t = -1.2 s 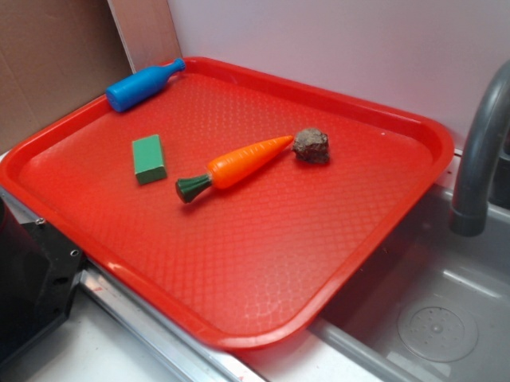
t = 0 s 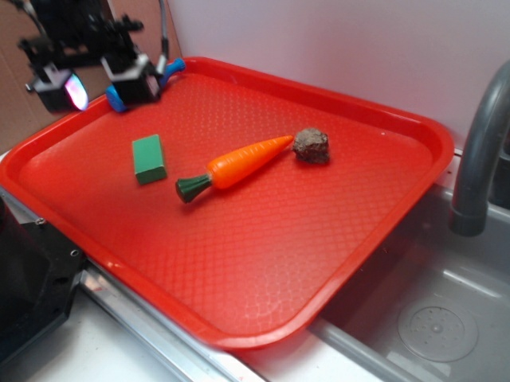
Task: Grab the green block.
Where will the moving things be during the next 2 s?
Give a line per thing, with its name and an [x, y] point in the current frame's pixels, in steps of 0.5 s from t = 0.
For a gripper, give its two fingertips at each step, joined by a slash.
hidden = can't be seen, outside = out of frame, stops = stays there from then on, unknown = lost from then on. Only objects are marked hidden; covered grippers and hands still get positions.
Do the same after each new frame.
green block: [149, 159] [148, 160] [147, 162] [114, 182] [132, 76]
robot's right gripper: [80, 106]/[140, 100] [112, 164]/[170, 155] [117, 188]/[174, 183] [88, 209]/[127, 208] [111, 90]/[141, 93]

